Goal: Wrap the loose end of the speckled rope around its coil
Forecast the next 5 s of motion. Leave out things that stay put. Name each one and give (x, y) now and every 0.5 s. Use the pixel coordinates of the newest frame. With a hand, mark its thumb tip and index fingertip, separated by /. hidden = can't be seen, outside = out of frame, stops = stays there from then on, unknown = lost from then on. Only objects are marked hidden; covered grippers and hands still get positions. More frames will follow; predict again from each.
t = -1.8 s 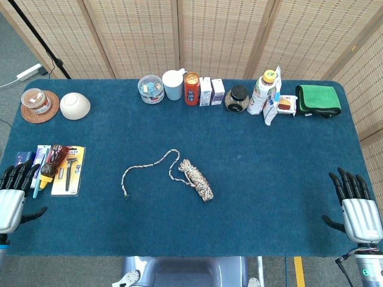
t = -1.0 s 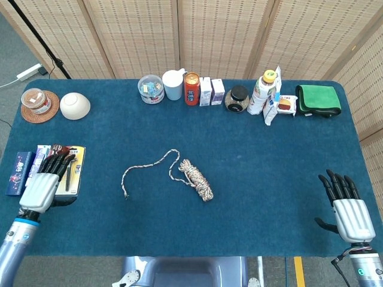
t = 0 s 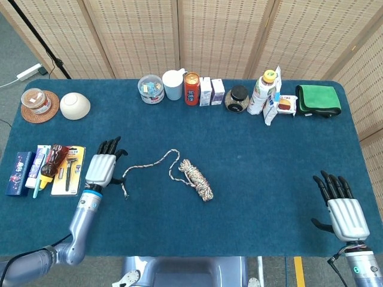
left robot hand: (125, 179)/(127, 154) (129, 175)/(131, 158) (131, 173)/(133, 160) (131, 171)/(132, 163) (130, 168)/(132, 164) (130, 168)/(132, 165) (129, 166)/(130, 163) (127, 161)/(128, 158) (125, 148)/(127, 146) (124, 141)/(126, 139) (124, 141)/(126, 139)
right robot hand: (312, 219)/(314, 176) (312, 219)/(314, 176) (312, 219)/(314, 176) (311, 218)/(313, 176) (311, 218)/(312, 175) (311, 218)/(313, 175) (309, 218)/(311, 175) (301, 216)/(301, 173) (271, 209)/(263, 166) (239, 209)/(225, 168) (214, 210)/(198, 169)

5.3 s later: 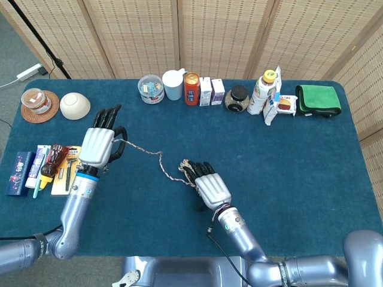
speckled rope coil: (182, 170) (182, 170) (181, 168) (182, 168) (182, 168) (183, 170) (182, 171) (181, 172) (176, 174) (172, 178) (171, 174)
left robot hand: (124, 142)/(126, 139) (122, 141)/(124, 139) (121, 141)/(124, 138) (123, 141)/(125, 139) (121, 140)/(123, 138) (122, 141)/(125, 139) (130, 142)/(133, 139) (135, 129)/(138, 126) (132, 107)/(135, 104) (132, 101)/(135, 98) (135, 117)/(138, 115)
right robot hand: (199, 209)/(183, 167) (195, 196)/(183, 160) (204, 188)/(199, 150) (210, 186)/(205, 151) (207, 187)/(203, 165) (206, 185)/(203, 169) (205, 186)/(202, 171) (204, 191)/(201, 175) (200, 198)/(195, 182) (193, 203)/(188, 187) (190, 194)/(187, 178)

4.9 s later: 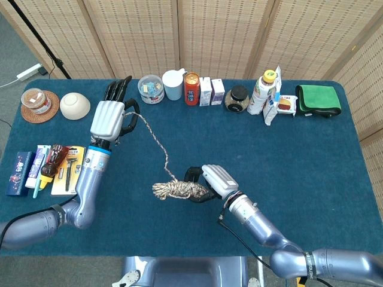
speckled rope coil: (170, 177) (175, 162) (187, 146) (190, 152) (192, 158) (194, 162) (192, 165) (187, 170) (182, 180) (174, 181) (175, 172)
left robot hand: (135, 115)/(138, 112) (136, 128)/(139, 126) (147, 148)/(150, 145) (160, 160)/(163, 158) (179, 170)/(182, 168) (196, 176)/(200, 175) (194, 163)/(198, 161) (184, 136)/(188, 134) (179, 124)/(182, 122) (163, 125)/(165, 123) (155, 136)/(157, 134)
right robot hand: (189, 198)/(186, 181) (191, 179)/(191, 163) (202, 157)/(206, 144) (202, 159)/(206, 147) (203, 164)/(207, 151) (204, 166)/(207, 154) (203, 172)/(205, 159) (198, 184)/(198, 169) (194, 198)/(191, 182) (187, 200)/(185, 183) (185, 188)/(186, 171)

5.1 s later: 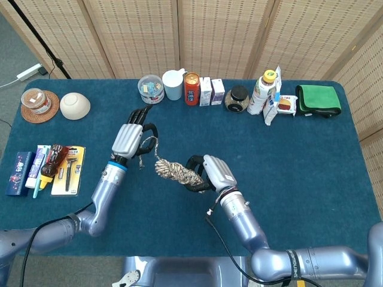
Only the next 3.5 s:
speckled rope coil: (175, 170) (178, 165) (177, 169) (179, 167) (186, 156) (193, 144) (196, 145) (197, 146)
left robot hand: (154, 139)/(156, 136) (153, 139)/(156, 136) (158, 127)/(160, 125) (160, 123)/(162, 120) (163, 139)/(166, 135) (165, 151)/(169, 146) (170, 156)/(174, 152) (174, 157)/(178, 154)
right robot hand: (185, 185)/(187, 169) (189, 179)/(191, 163) (187, 186)/(189, 169) (189, 185)/(191, 169) (193, 168)/(198, 153) (200, 151)/(206, 141) (203, 153)/(209, 141) (206, 154)/(211, 141)

